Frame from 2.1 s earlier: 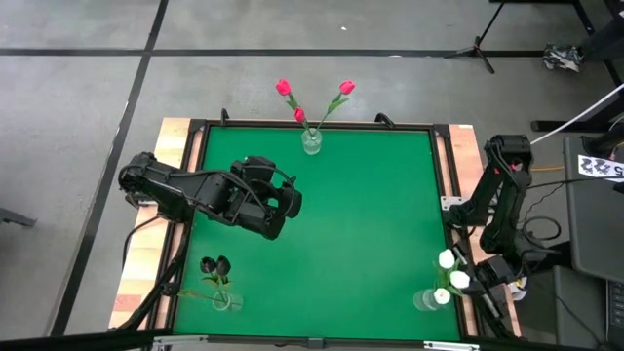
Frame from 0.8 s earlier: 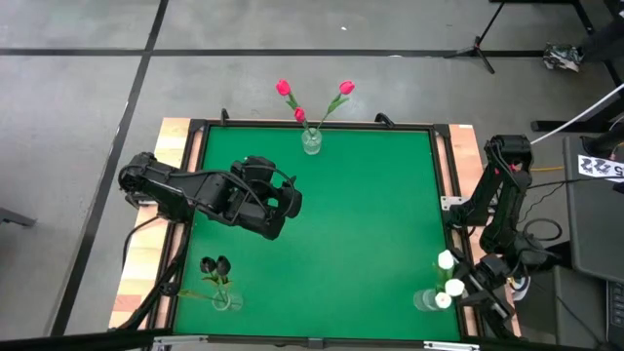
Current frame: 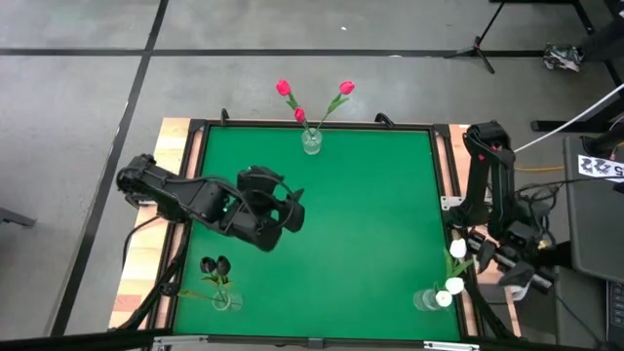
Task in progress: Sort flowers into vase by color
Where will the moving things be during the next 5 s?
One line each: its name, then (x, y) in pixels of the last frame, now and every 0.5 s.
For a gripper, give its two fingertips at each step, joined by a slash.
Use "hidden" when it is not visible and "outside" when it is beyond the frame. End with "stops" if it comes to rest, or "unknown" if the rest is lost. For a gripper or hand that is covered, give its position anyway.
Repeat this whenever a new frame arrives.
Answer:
robot's left gripper: (284, 178)/(302, 189) (303, 192)/(318, 211) (284, 174)/(295, 191) (243, 142)/(248, 164) (226, 134)/(225, 163) (236, 166)/(232, 192) (245, 201)/(238, 226) (248, 212)/(241, 237) (225, 219)/(213, 247) (225, 212)/(218, 240) (233, 222)/(226, 246)
robot's right gripper: (498, 286)/(479, 275) (531, 258)/(508, 252) (510, 229)/(488, 226) outside/(602, 261) outside outside/(620, 213) outside (594, 298)/(570, 299) (529, 259)/(510, 259) (467, 215)/(453, 202) (455, 205)/(444, 192)

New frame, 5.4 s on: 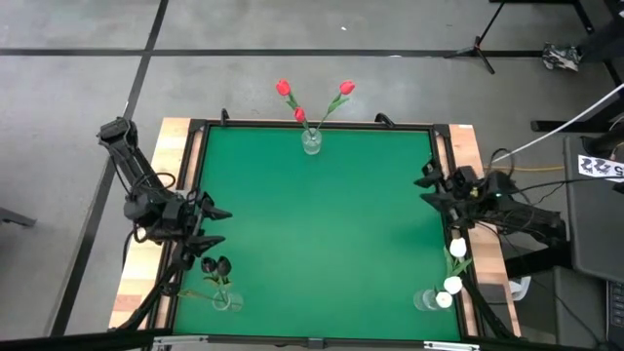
robot's left gripper: (232, 217)/(224, 239) (238, 213)/(238, 233) (243, 213)/(242, 229) (222, 207)/(211, 226) (198, 195)/(180, 212) (188, 223)/(164, 238) (157, 280)/(133, 287) (186, 278)/(165, 289) (211, 260)/(193, 276) (228, 244)/(211, 260) (241, 227)/(227, 244)
robot's right gripper: (420, 195)/(414, 183) (404, 196)/(400, 185) (400, 199)/(396, 188) (399, 200)/(396, 189) (399, 200)/(396, 189) (399, 200)/(396, 189) (400, 206)/(396, 194) (399, 213)/(394, 202) (398, 213)/(394, 201) (394, 203)/(392, 191) (391, 199)/(391, 188)

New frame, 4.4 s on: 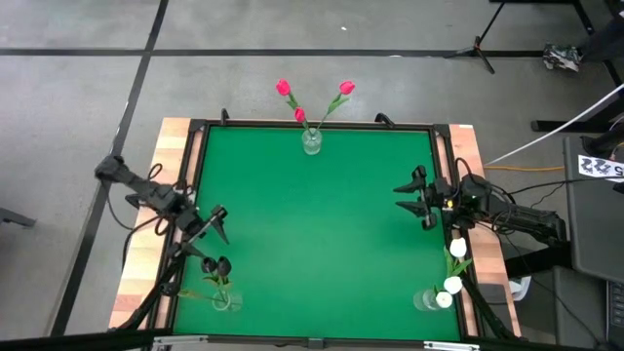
robot's left gripper: (227, 246)/(210, 262) (236, 232)/(221, 249) (246, 224)/(234, 240) (247, 212)/(236, 230) (247, 195)/(242, 214) (248, 188)/(245, 205) stops

